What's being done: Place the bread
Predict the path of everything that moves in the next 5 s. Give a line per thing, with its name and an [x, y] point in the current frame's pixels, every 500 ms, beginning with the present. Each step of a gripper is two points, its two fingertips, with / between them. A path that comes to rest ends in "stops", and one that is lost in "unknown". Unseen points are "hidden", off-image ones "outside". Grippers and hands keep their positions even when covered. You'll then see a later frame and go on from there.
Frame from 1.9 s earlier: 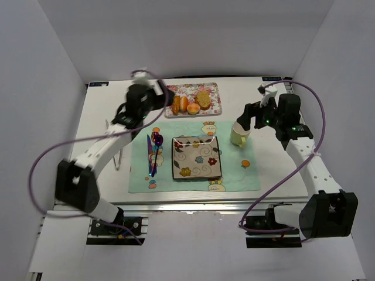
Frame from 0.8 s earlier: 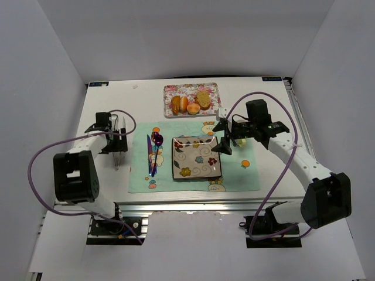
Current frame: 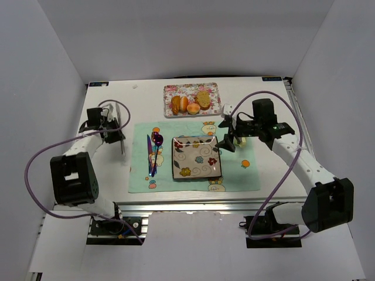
metal tongs: [118, 127] [165, 108] [167, 116] [169, 117] [171, 118] [173, 120] [176, 130] [183, 154] [187, 168] [182, 171] [168, 139]
ridged brown pastry: [176, 105] [176, 105] [176, 105] [176, 105] [179, 105] [183, 105] [189, 114] [204, 137] [210, 149] [213, 154] [213, 154]
robot's left gripper: [123, 138]/[125, 137] [151, 111]/[156, 110] [164, 120]/[171, 120] [165, 123]/[173, 126] [163, 122]/[170, 125] [164, 125]/[172, 128] [166, 128]/[168, 129] [164, 131]/[166, 132] [178, 170]/[180, 171] [174, 175]/[182, 180] [172, 169]/[177, 172]
robot's right gripper: [215, 145]/[218, 127] [219, 141]/[225, 124] [220, 142]/[226, 124] [220, 142]/[226, 124] [221, 141]/[227, 124] [221, 141]/[227, 124] [221, 141]/[227, 124] [221, 141]/[227, 124] [224, 139]/[230, 122] stops

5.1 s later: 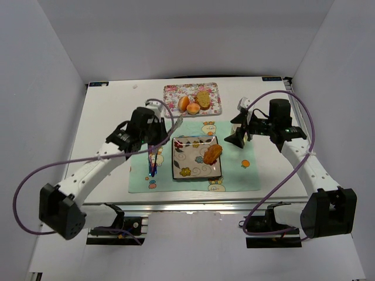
metal tongs: [166, 135] [172, 109] [172, 104] [172, 106] [172, 107] [174, 109] [171, 110] [167, 108] [177, 148] [180, 159] [176, 154]
oval orange bread roll: [183, 104] [183, 104] [183, 104] [183, 104] [183, 104] [183, 104] [181, 101] [180, 96] [196, 138] [199, 152] [198, 152]
robot's left gripper: [166, 138]/[169, 138] [170, 112]/[173, 112] [169, 108]/[174, 108] [168, 110]/[174, 111] [167, 111]/[174, 112] [168, 114]/[174, 115] [169, 115]/[173, 116] [163, 116]/[167, 116] [175, 166]/[179, 167] [171, 162]/[178, 165] [173, 155]/[179, 156]

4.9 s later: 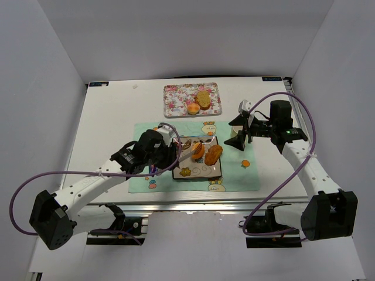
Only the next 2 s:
metal tongs: [179, 157] [167, 143] [129, 137] [117, 144] [116, 149]
robot's left gripper: [171, 160]/[178, 163] [174, 153]/[174, 153] [121, 141]/[122, 141] [113, 153]/[121, 153] [104, 141]/[121, 137]
robot's right gripper: [224, 141]/[229, 124] [224, 141]/[229, 124] [224, 142]/[228, 125] [224, 140]/[230, 123] [228, 119]/[242, 111]

